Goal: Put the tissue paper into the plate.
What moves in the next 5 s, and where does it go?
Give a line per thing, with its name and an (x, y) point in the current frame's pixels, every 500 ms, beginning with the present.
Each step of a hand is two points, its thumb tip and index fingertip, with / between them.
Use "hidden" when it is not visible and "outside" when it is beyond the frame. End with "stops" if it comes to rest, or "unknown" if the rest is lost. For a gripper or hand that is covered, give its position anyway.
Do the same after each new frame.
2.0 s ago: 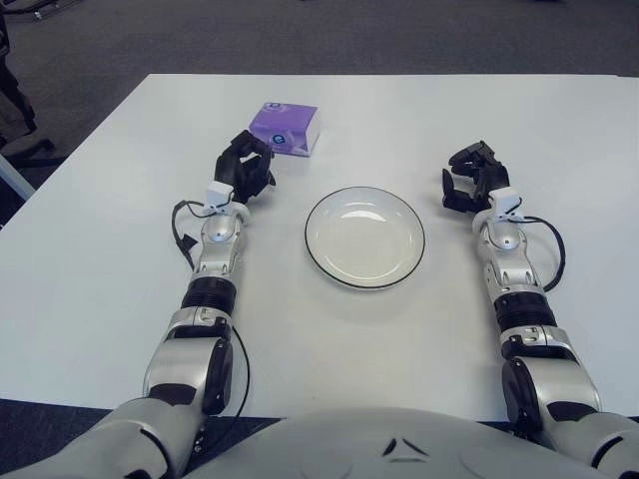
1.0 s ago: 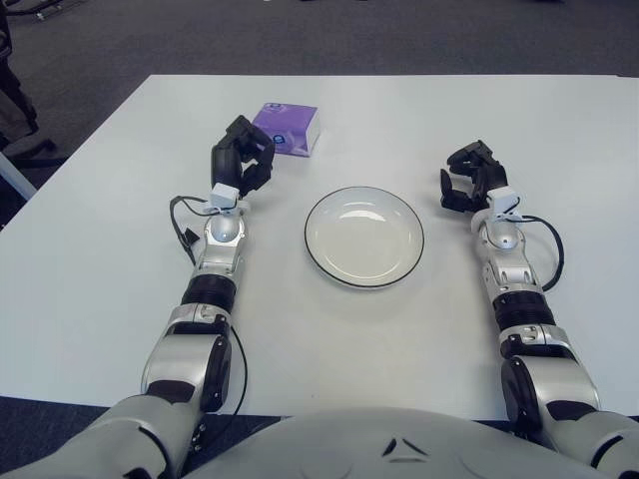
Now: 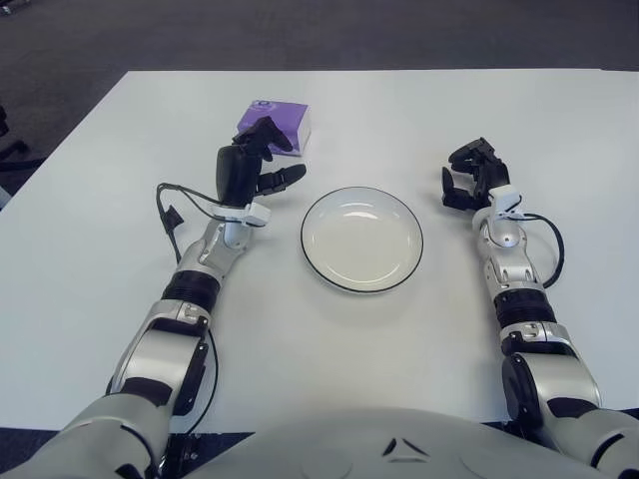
purple tissue pack: (276, 127) (276, 127) (276, 127) (276, 127) (276, 127) (276, 127) (280, 128) (290, 136) (295, 151) (289, 159) (289, 160)
left robot hand: (305, 168)/(292, 150) (316, 146)/(301, 119) (321, 130)/(311, 81) (315, 129)/(310, 73) (310, 131)/(305, 78) (303, 134)/(302, 94) (298, 134)/(305, 105) (294, 146)/(314, 117) (289, 172)/(319, 137) (284, 185)/(315, 145) (289, 185)/(317, 136)

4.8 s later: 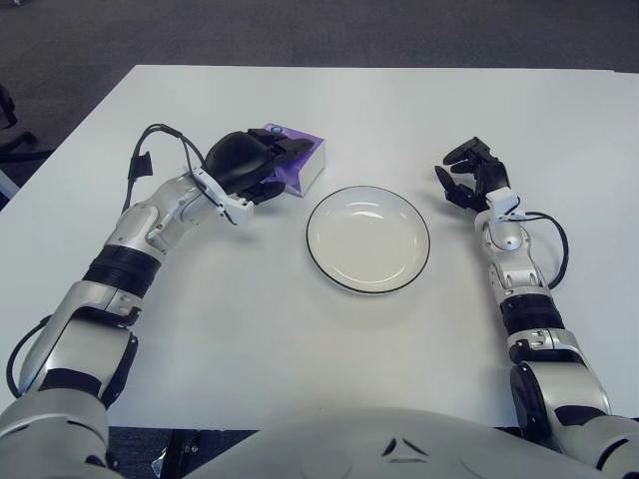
purple tissue pack: (289, 160) (289, 160) (289, 160) (289, 160) (289, 159) (291, 157) (289, 152) (283, 153) (279, 155) (294, 143) (317, 135)
left robot hand: (286, 185)/(315, 143) (293, 185)/(319, 126) (301, 179)/(321, 112) (304, 183)/(324, 120) (299, 187)/(319, 133) (303, 177)/(319, 130) (306, 178)/(318, 125) (302, 178)/(311, 130) (299, 178)/(306, 135) (307, 174)/(321, 127) (321, 176)/(343, 123)

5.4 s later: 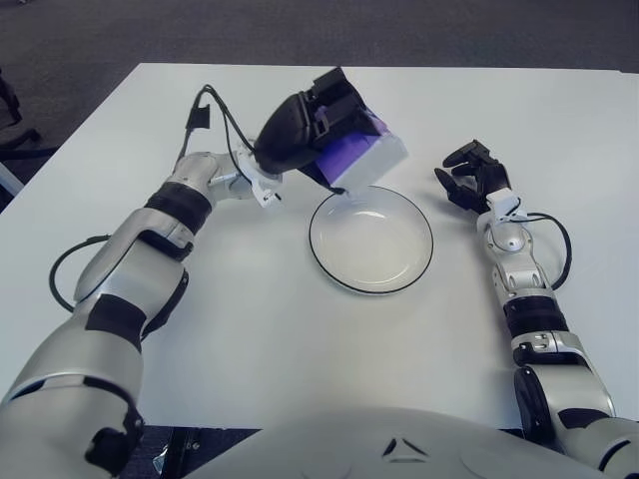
purple tissue pack: (355, 146) (401, 193) (404, 215) (380, 230) (374, 228) (372, 228) (372, 230) (373, 233) stops
left robot hand: (344, 192)/(380, 135) (375, 239)/(425, 184) (380, 263)/(431, 214) (362, 271)/(412, 233) (356, 268)/(406, 230) (353, 264)/(410, 221) (351, 262)/(422, 207) (352, 261)/(434, 191) (352, 256)/(434, 180) (351, 251)/(433, 169) (351, 251)/(434, 163)

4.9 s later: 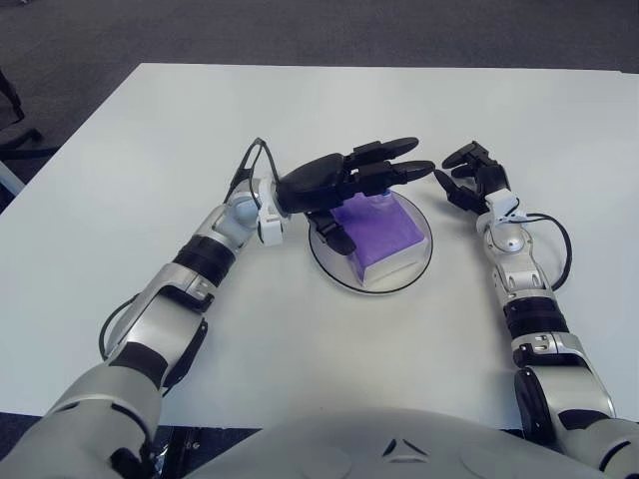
left robot hand: (351, 251)/(435, 166) (347, 250)/(427, 154) (346, 213)/(386, 114) (309, 179)/(314, 103) (284, 158)/(291, 100) (266, 154)/(291, 135) (255, 137)/(284, 159) (259, 137)/(279, 166) (265, 137)/(280, 169) (269, 139)/(283, 173) (272, 141)/(285, 177)

